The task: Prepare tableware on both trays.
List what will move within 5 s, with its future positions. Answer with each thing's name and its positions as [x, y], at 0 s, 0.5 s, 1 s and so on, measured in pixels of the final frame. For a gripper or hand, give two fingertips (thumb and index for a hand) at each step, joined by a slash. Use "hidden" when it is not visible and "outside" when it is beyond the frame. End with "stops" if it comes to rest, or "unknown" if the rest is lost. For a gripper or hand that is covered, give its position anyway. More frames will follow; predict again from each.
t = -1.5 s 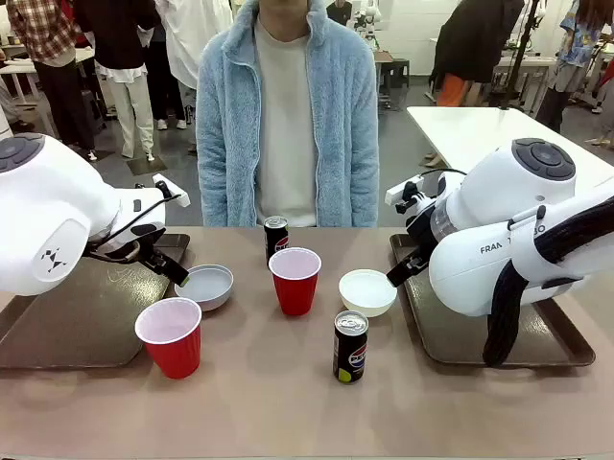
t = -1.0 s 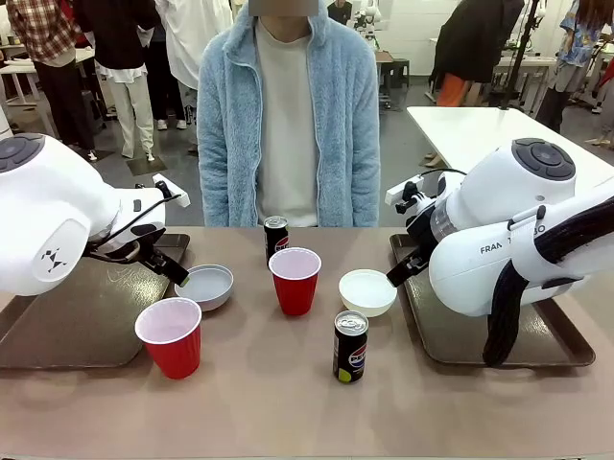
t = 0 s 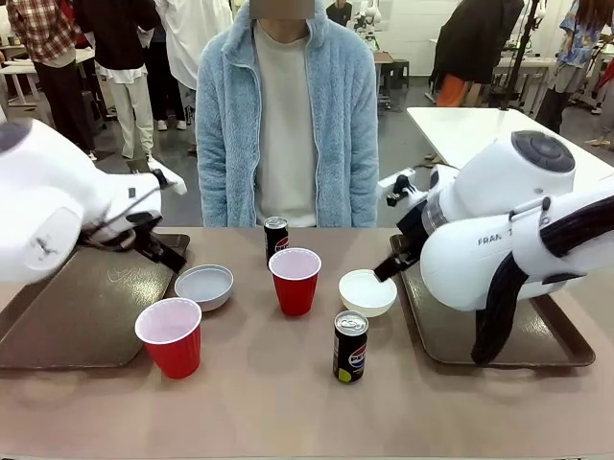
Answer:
red plastic cup: [295, 280] [295, 280] [295, 280] [295, 280] [295, 280] [295, 280] [295, 280] [295, 280] [294, 280] [294, 280] [288, 186]
hand on the right: outside outside outside outside outside outside outside outside [321, 208]/[332, 221] [291, 254]/[318, 280] [274, 194]/[287, 212]
robot's left gripper: [184, 274]/[152, 253] [117, 272]/[86, 261] [96, 284]/[66, 275] [66, 252]/[53, 270] outside outside outside outside outside outside outside
robot's right gripper: [414, 257]/[381, 278] [440, 291]/[399, 307] [455, 310]/[411, 324] [465, 283]/[430, 276] outside outside outside outside stops

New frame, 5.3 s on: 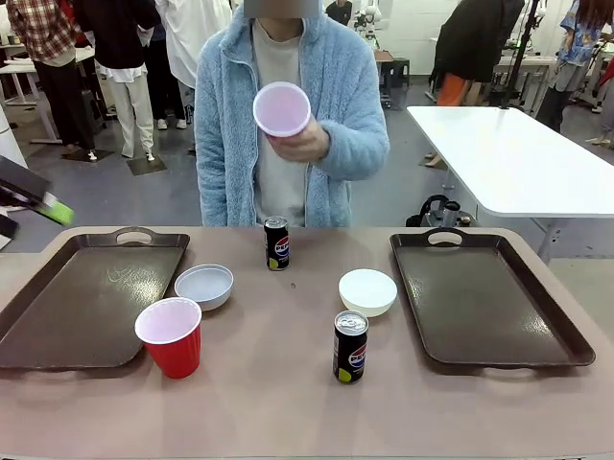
red plastic cup: [282, 111] [281, 84] [393, 160] [484, 224] [490, 239] stops
hand on the right: [303, 114]/[270, 139] [308, 90]/[272, 107] [392, 158]/[399, 170] [459, 217]/[502, 223] [461, 236]/[503, 236] outside outside outside outside outside outside
robot's left gripper: [64, 218]/[18, 231] [95, 292]/[38, 298] [93, 279]/[36, 285] [121, 263]/[67, 266] [156, 232]/[106, 232] [212, 269]/[167, 266] [210, 270]/[168, 268] [209, 264]/[168, 263] [208, 272]/[178, 270] [203, 277]/[194, 276] [195, 278]/[189, 277]

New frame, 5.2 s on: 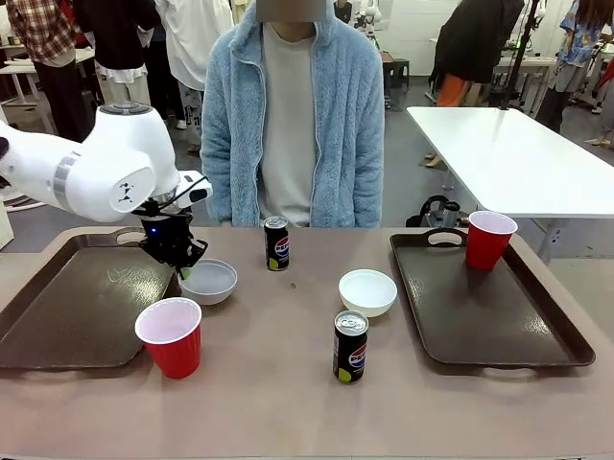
light grey bowl: [207, 282] [165, 276] [98, 275] [83, 281] [93, 288] [86, 304] [56, 307] [86, 304] [107, 309] stops
black Pepsi can: [276, 243] [276, 243] [278, 243] [263, 237] [199, 231] [130, 240] [126, 247] stops
hand on the left: outside [252, 204]/[250, 214] [281, 230]/[276, 244] [274, 231]/[266, 245] [215, 230]/[194, 238] [151, 240]/[114, 244] [151, 243]/[103, 250] outside outside outside outside
robot's left gripper: [187, 277]/[185, 276] [142, 276]/[140, 276] [68, 274]/[66, 274] [56, 284]/[54, 285] [68, 284]/[66, 285] [62, 306]/[60, 306] [24, 309]/[22, 309] [57, 304]/[55, 304] [97, 306]/[65, 309] [78, 292]/[44, 297] [52, 277]/[2, 282]

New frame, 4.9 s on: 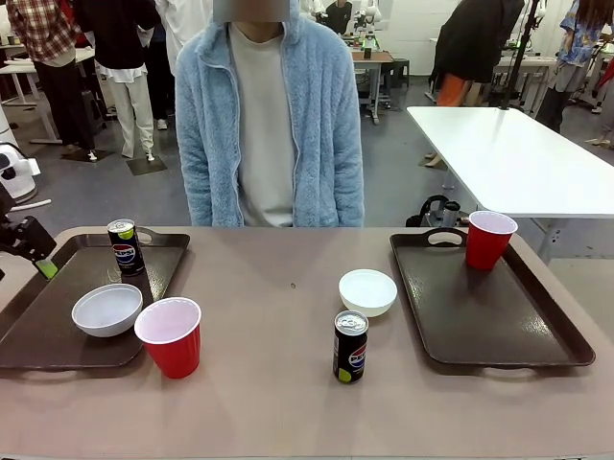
black Pepsi can: [350, 347] [350, 347] [350, 347] [350, 347] [350, 347] [350, 347] [334, 305] [287, 146] [281, 84] [306, 126] [403, 230]
hand on the right: outside outside outside outside outside [334, 331]/[366, 353] [326, 290]/[344, 312] [303, 140]/[273, 156] [296, 77]/[266, 89] [316, 116]/[297, 132] [392, 216]/[412, 237]
robot's left gripper: [51, 277]/[4, 282] [55, 279]/[7, 285] [17, 232]/[4, 258] outside outside stops
robot's right gripper: outside outside outside outside outside outside [600, 280]/[577, 272] [555, 219]/[510, 211] [557, 246]/[514, 241] [489, 232]/[443, 235] [452, 198]/[407, 205]

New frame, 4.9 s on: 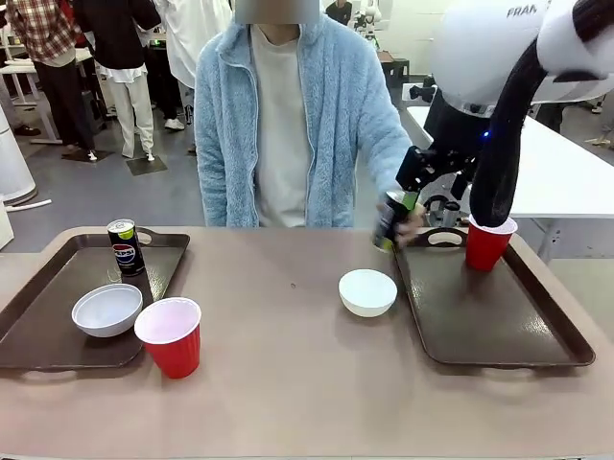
black Pepsi can: [390, 221] [452, 265] stops
red plastic cup: [170, 336] [170, 336] [170, 336] [170, 336] [170, 336] [170, 336] [170, 336] [170, 336] [170, 336] [170, 336] [165, 312]
hand on the left: outside outside outside outside outside outside outside outside outside [201, 225]/[177, 236] [195, 219]/[162, 228]
hand on the right: [381, 206]/[397, 230] [436, 257]/[470, 264] [433, 260]/[473, 262] [352, 204]/[357, 213] outside outside outside outside outside outside outside
robot's right gripper: [454, 198]/[408, 206] [464, 206]/[417, 213] [480, 215]/[433, 221] [474, 212]/[426, 218] [446, 199]/[402, 207] [422, 265]/[383, 275] [417, 267]/[378, 278] [402, 273]/[373, 283] [390, 285]/[382, 287] [396, 288]/[393, 289] [395, 290]/[395, 290]

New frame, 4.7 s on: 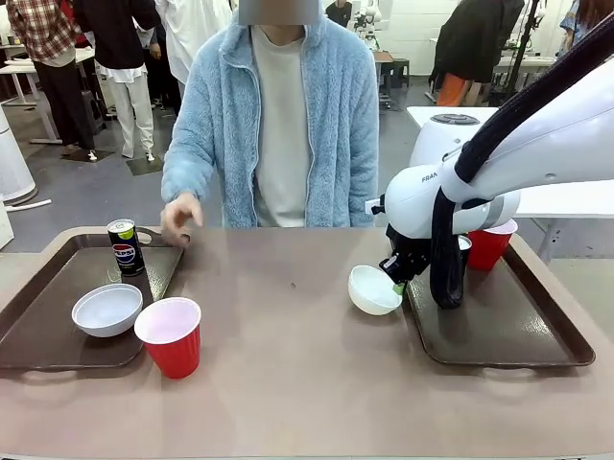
white bowl: [374, 290] [371, 291] [367, 292] [364, 293] [364, 293] [364, 293] [364, 293] [371, 292] [410, 292] [450, 293] [457, 290]
red plastic cup: [170, 336] [162, 296] [154, 256] [147, 217] [53, 208] [50, 262] [52, 266] stops
hand on the left: [201, 225]/[177, 236] [191, 214]/[152, 222] [181, 204]/[127, 209] [171, 193]/[103, 195] [86, 189]/[16, 181] [80, 248]/[15, 241] [97, 242]/[35, 237] [134, 213]/[119, 213] outside outside outside
robot's right gripper: [398, 292]/[398, 292] [386, 282]/[381, 284] [391, 268]/[369, 277] [393, 266]/[367, 277] [394, 265]/[365, 277] [391, 273]/[365, 286] [390, 275]/[375, 284] [379, 280]/[378, 281] [378, 269]/[377, 270] [482, 284]/[481, 285] [472, 286]/[471, 287]

